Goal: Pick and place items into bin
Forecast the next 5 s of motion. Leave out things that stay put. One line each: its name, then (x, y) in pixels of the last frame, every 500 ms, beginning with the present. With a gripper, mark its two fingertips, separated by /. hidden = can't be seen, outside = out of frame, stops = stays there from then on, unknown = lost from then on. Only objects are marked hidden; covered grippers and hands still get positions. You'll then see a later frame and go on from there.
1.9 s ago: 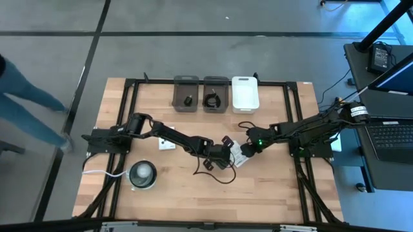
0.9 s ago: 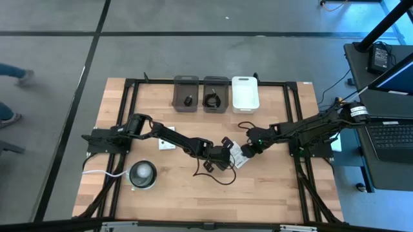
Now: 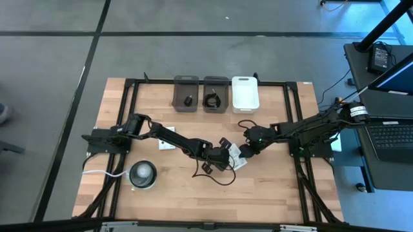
white retail package: (236, 157) (233, 158) (234, 149) (240, 144) (243, 144) (242, 145) (240, 146) (240, 148) (239, 151) (238, 153) (236, 152)
robot's left gripper: (224, 157)/(224, 157) (224, 157)/(224, 157) (225, 157)/(225, 157) (224, 157)/(224, 157) (228, 157)/(228, 157) (230, 156)/(230, 156) (232, 153)/(232, 153) (232, 153)/(232, 153) (232, 154)/(232, 154) (232, 152)/(232, 152) (232, 150)/(232, 150)
robot's right gripper: (239, 157)/(242, 156) (237, 159)/(240, 158) (232, 156)/(233, 155) (237, 150)/(240, 149) (240, 140)/(243, 137) (251, 141)/(255, 138) (244, 144)/(248, 143) (241, 147)/(245, 145) (241, 151)/(244, 150) (242, 158)/(244, 158) (235, 154)/(237, 153)

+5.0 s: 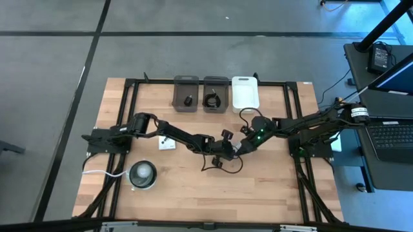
robot's left gripper: (232, 150)/(232, 150) (232, 152)/(232, 152) (233, 156)/(233, 156) (233, 155)/(233, 156) (232, 152)/(231, 154) (230, 149)/(229, 153) (218, 141)/(217, 145) (219, 122)/(220, 127) stops

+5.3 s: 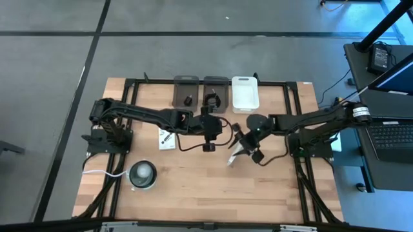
white retail package: (235, 155) (235, 155) (234, 155) (233, 151) (232, 143) (230, 136) (234, 112) (245, 97) (248, 100) stops
robot's left gripper: (221, 126)/(222, 132) (219, 120)/(219, 126) (204, 118)/(205, 124) (188, 117)/(189, 122) stops
robot's right gripper: (233, 155)/(229, 149) (239, 157)/(234, 151) (238, 159)/(233, 154) (237, 159)/(232, 154) (235, 159)/(233, 156) (233, 147)/(231, 145) (237, 109)/(236, 107) (242, 95)/(242, 93) (245, 101)/(245, 98) stops

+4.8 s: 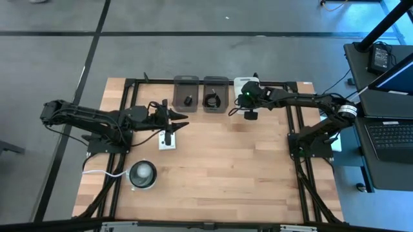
white adapter box: (167, 138) (167, 138) (167, 138) (167, 138) (167, 138) (167, 138) (170, 139) (174, 140) (175, 141) (177, 142) (181, 145)
robot's left gripper: (188, 117)/(189, 122) (188, 117)/(189, 122) (188, 117)/(189, 122) (187, 114)/(189, 119) (191, 127)/(192, 132) (175, 135)/(177, 138) (172, 144)/(172, 145) (189, 151)/(189, 151) (190, 147)/(190, 147) (170, 130)/(170, 130) (168, 136)/(168, 136)
robot's right gripper: (244, 101)/(244, 98) (244, 102)/(244, 97) (246, 99)/(247, 93) (244, 100)/(246, 95) (242, 127)/(241, 122) (239, 137)/(238, 132) (238, 136)/(237, 131) stops

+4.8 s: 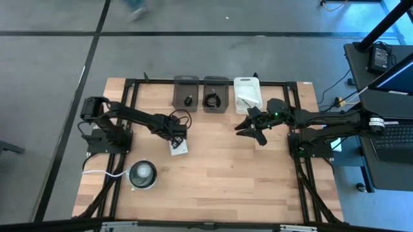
white adapter box: (178, 143) (185, 148) (192, 153) (197, 156) (201, 158) (202, 159) (202, 160) stops
robot's left gripper: (168, 133)/(169, 133) (170, 138)/(170, 138) (180, 146)/(180, 146) (192, 150)/(192, 150) (202, 158)/(202, 158) (195, 163)/(195, 163) stops
robot's right gripper: (237, 134)/(236, 129) (237, 134)/(236, 129) (237, 134)/(236, 129) (237, 134)/(236, 129) (237, 134)/(236, 129) (237, 134)/(236, 129) (237, 134)/(235, 129) (237, 134)/(236, 129) (237, 149)/(236, 144) (227, 157)/(225, 152) (225, 158)/(224, 153)

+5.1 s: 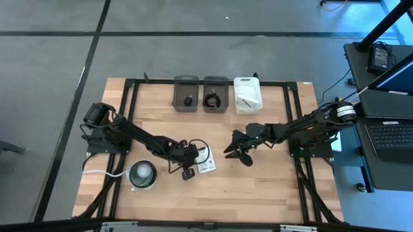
robot's right gripper: (225, 158)/(224, 153) (225, 156)/(224, 153) (222, 152)/(223, 148) (222, 151)/(223, 148) (223, 152)/(224, 149) (224, 152)/(225, 149) (224, 152)/(225, 149) (223, 151)/(225, 149) (214, 161)/(217, 159) stops

